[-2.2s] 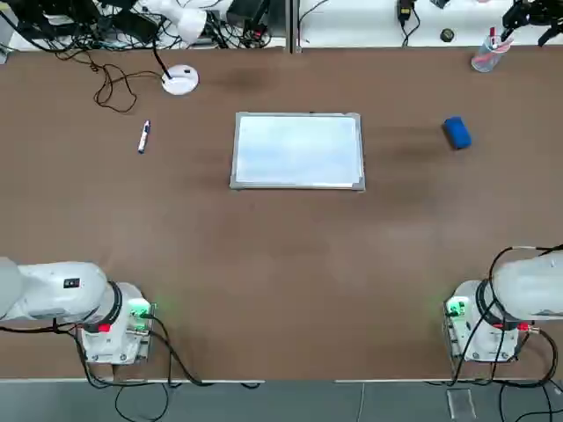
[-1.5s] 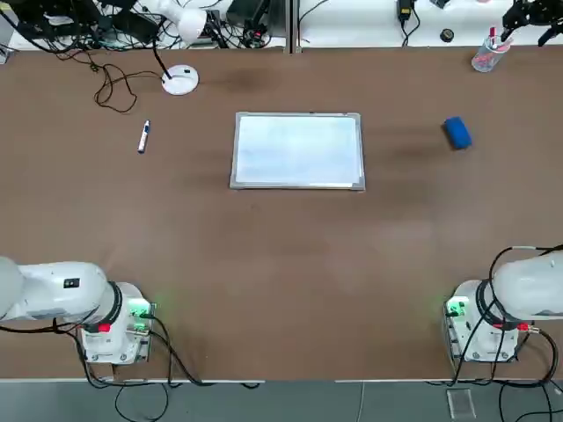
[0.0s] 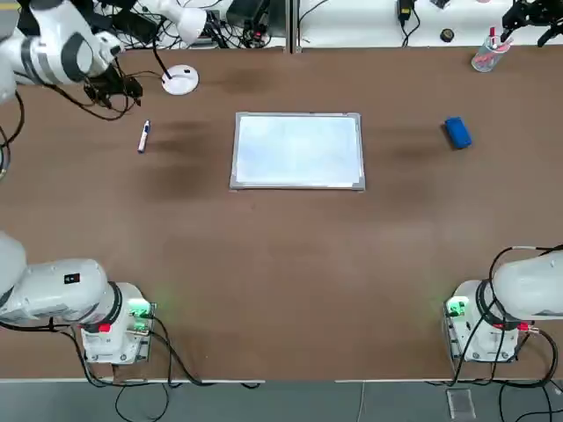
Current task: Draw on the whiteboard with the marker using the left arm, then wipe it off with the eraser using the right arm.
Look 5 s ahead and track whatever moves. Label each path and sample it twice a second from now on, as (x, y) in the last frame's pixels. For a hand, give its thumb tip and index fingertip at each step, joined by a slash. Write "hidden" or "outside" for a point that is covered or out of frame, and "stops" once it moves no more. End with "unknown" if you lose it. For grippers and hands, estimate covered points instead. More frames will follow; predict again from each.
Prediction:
white marker with blue cap: (144, 137) (144, 137) (144, 137) (144, 137) (144, 137) (144, 137) (144, 137) (144, 137) (146, 134) (152, 119) (166, 102)
left robot hand: (111, 106)/(138, 102) (120, 126)/(144, 121) (124, 136)/(146, 132) (125, 140)/(146, 137) (128, 143)/(146, 140) (132, 144)/(147, 141) (137, 145)/(147, 141) (140, 144)/(146, 142) (141, 142)/(147, 139) (147, 127)/(153, 124) (161, 108)/(169, 105)

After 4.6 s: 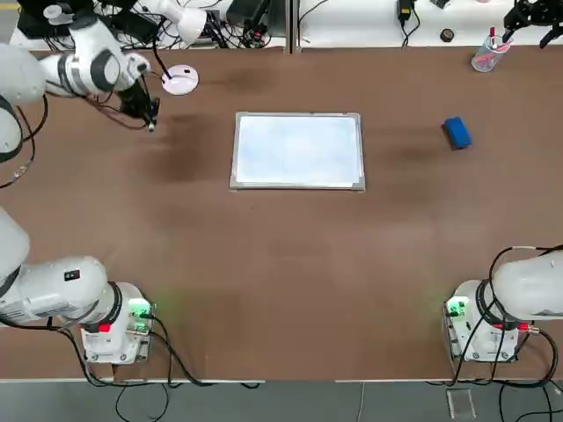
white marker with blue cap: (153, 115) (169, 98) (188, 84) (207, 78) (224, 77) (246, 79) (268, 82) (289, 94) (301, 106) (310, 121) (312, 135)
left robot hand: (148, 124)/(155, 120) (164, 104)/(173, 101) (183, 88)/(194, 85) (202, 81)/(213, 78) (217, 80)/(228, 75) (237, 81)/(250, 75) (258, 84)/(271, 78) (280, 96)/(291, 89) (292, 108)/(303, 101) (301, 125)/(312, 118) (303, 138)/(315, 131)
right robot hand: (541, 46)/(504, 40) (541, 46)/(504, 40) (541, 46)/(504, 40) (541, 46)/(504, 40) (542, 46)/(505, 40) (542, 46)/(505, 40) (542, 46)/(505, 40) (542, 46)/(505, 40) (545, 45)/(507, 39) (548, 42)/(509, 37) (554, 32)/(514, 28)

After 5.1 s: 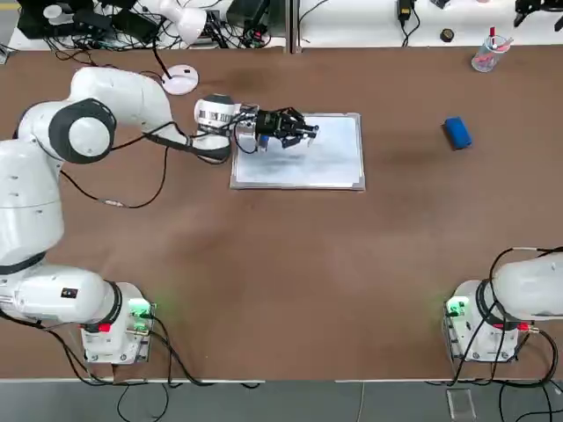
white marker with blue cap: (312, 137) (314, 141) (322, 144) (322, 149) (321, 149) (317, 145) (314, 142) (310, 145) (304, 149) (296, 146) (292, 128)
left robot hand: (304, 141)/(315, 134) (305, 144)/(317, 137) (313, 147)/(325, 141) (313, 152)/(325, 146) (312, 152)/(324, 146) (309, 148)/(320, 142) (305, 146)/(316, 139) (302, 149)/(313, 142) (296, 153)/(307, 147) (289, 148)/(300, 142) (283, 130)/(295, 126)
right robot hand: (556, 30)/(515, 25) outside outside (561, 12)/(527, 11) (561, 18)/(523, 15) (561, 18)/(520, 16) stops

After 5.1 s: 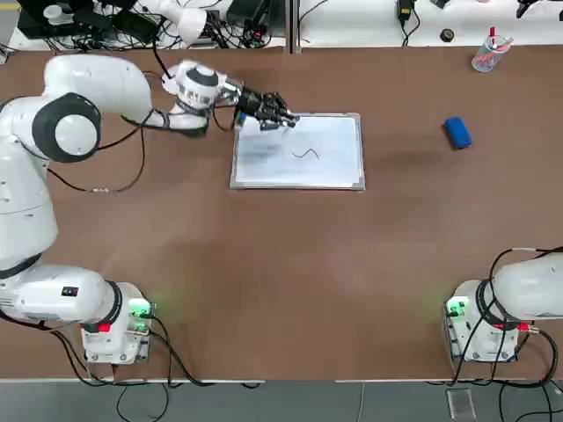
white marker with blue cap: (291, 124) (268, 98) (238, 92) (196, 89) (162, 91) (145, 102) (146, 122) (156, 139) (157, 147) stops
left robot hand: (282, 127)/(294, 122) (260, 99)/(273, 95) (231, 95)/(242, 91) (191, 90)/(201, 88) (159, 93)/(167, 91) (141, 106)/(150, 105) (141, 127)/(149, 126) (150, 145)/(157, 142) (151, 153)/(159, 151) (151, 155)/(159, 153) (151, 156)/(162, 155)
right robot hand: (560, 19)/(517, 17) (560, 20)/(517, 18) (558, 23)/(516, 19) (549, 27)/(508, 25) (541, 33)/(502, 32) (534, 40)/(498, 42) (514, 60)/(482, 64) (488, 86)/(460, 91) (475, 113)/(451, 116) (472, 123)/(449, 123) (470, 131)/(447, 129)

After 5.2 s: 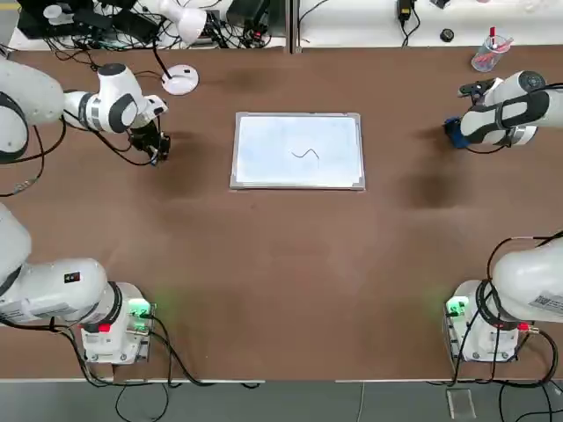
blue eraser: (457, 133) (457, 133) (457, 133) (457, 133) (453, 129) (427, 116) (389, 113) (351, 115) (335, 135) (334, 150) (331, 154)
left robot hand: (151, 156)/(165, 156) (145, 150)/(168, 150) (132, 126)/(160, 127) (116, 97)/(146, 98) (91, 68)/(124, 65) (67, 55)/(108, 56) (65, 58)/(106, 59) stops
right robot hand: (469, 133)/(446, 131) (467, 133)/(446, 133) (467, 132)/(447, 135) (466, 132)/(449, 135) (462, 128)/(444, 131) (436, 115)/(418, 117) (397, 111)/(380, 111) (360, 114)/(342, 111) (344, 134)/(325, 130) (343, 149)/(324, 146) (340, 154)/(322, 151)

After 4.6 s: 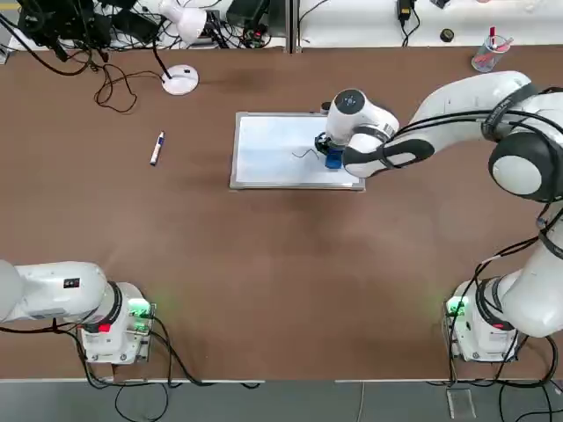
blue eraser: (334, 153) (331, 155) (315, 155) (299, 154) (287, 153) (294, 137) (317, 129) (330, 148) (328, 155) (314, 154) (295, 154)
left robot hand: (64, 61)/(106, 62) (62, 61)/(104, 61) (60, 61)/(101, 61) (60, 61)/(101, 61) (60, 61)/(101, 61) (60, 61)/(101, 61) (60, 61)/(101, 61) (60, 61)/(101, 61) (59, 61)/(101, 61) (56, 61)/(98, 61) (53, 62)/(95, 61)
right robot hand: (343, 152)/(325, 149) (340, 154)/(321, 151) (324, 155)/(305, 152) (307, 155)/(289, 151) (296, 153)/(277, 150) (303, 138)/(284, 134) (325, 129)/(307, 126) (339, 147)/(321, 144) (337, 155)/(319, 152) (323, 154)/(304, 150) (304, 154)/(285, 150)

